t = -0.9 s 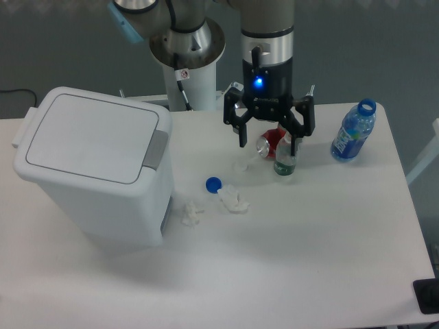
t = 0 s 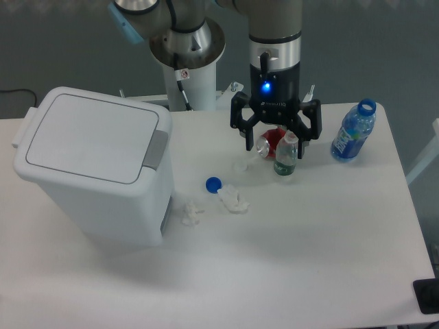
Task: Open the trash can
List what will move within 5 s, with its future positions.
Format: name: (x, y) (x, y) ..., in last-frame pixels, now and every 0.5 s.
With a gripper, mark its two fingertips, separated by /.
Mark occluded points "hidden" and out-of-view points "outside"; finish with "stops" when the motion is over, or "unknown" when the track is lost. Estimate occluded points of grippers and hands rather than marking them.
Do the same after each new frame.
white trash can lid: (93, 138) (93, 138) (93, 138) (93, 138) (93, 138) (93, 138) (93, 138) (93, 138) (93, 138) (88, 135) (69, 122)
gripper: (300, 155)/(253, 148) (285, 160)/(236, 153) (260, 164)/(210, 156) (236, 164)/(186, 155) (223, 167)/(175, 157) (216, 168)/(168, 157) (214, 167)/(167, 157) (210, 167)/(163, 157) stops

